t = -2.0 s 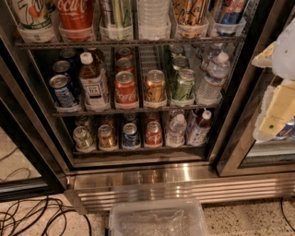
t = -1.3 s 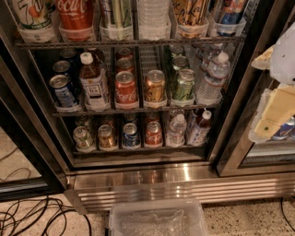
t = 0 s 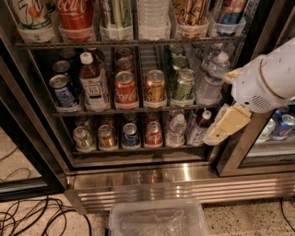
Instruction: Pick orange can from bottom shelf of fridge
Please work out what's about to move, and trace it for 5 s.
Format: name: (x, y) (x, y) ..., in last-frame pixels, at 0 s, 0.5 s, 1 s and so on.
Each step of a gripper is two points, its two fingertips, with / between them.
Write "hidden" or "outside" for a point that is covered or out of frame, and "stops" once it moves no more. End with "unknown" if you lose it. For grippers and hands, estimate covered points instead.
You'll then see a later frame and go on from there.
robot gripper: (206, 142)/(223, 77) (175, 150)/(200, 89) (142, 165)/(172, 107) (133, 151)/(170, 97) (124, 149)/(164, 97) (109, 156)/(151, 108) (88, 171)/(135, 130) (75, 168)/(124, 127) (71, 168)/(120, 129) (49, 180)/(103, 141) (38, 187)/(93, 149)

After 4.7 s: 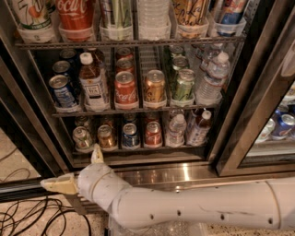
robot gripper: (42, 183)/(97, 145) (36, 188)/(92, 151) (36, 188)/(93, 154) (41, 187)/(99, 157) (51, 189)/(108, 165) (61, 182)/(117, 163) (72, 176)/(127, 161) (81, 169)/(133, 158) (86, 161)/(133, 153) (89, 155)/(133, 148) (92, 148)/(133, 141)

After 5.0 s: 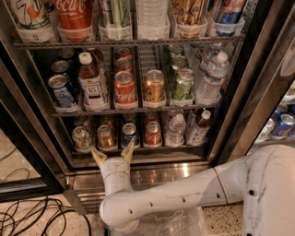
robot gripper: (92, 148)/(133, 141) (91, 144)/(129, 138) (87, 143)/(127, 135) (83, 146)/(127, 136) (83, 150)/(125, 142) (85, 152)/(122, 145) (89, 151)/(116, 147) (92, 150)/(112, 148) (90, 149)/(113, 147) (93, 146)/(115, 143) (95, 142)/(117, 139)

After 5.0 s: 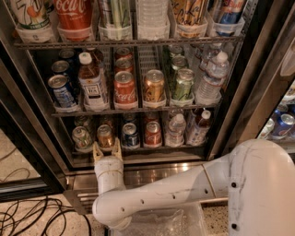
robot gripper: (95, 142)/(117, 139) (95, 138)/(116, 134) (95, 135)/(116, 132) (95, 134)/(116, 131) (95, 134)/(116, 130) (96, 134)/(115, 130) (96, 134)/(116, 130) (96, 134)/(116, 130) (94, 133)/(115, 130) (93, 133)/(114, 129) (91, 135)/(112, 130)

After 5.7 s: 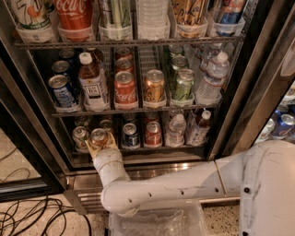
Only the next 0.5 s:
orange can: (100, 139) (97, 146)
robot gripper: (87, 141)/(110, 133) (84, 147)/(106, 140)

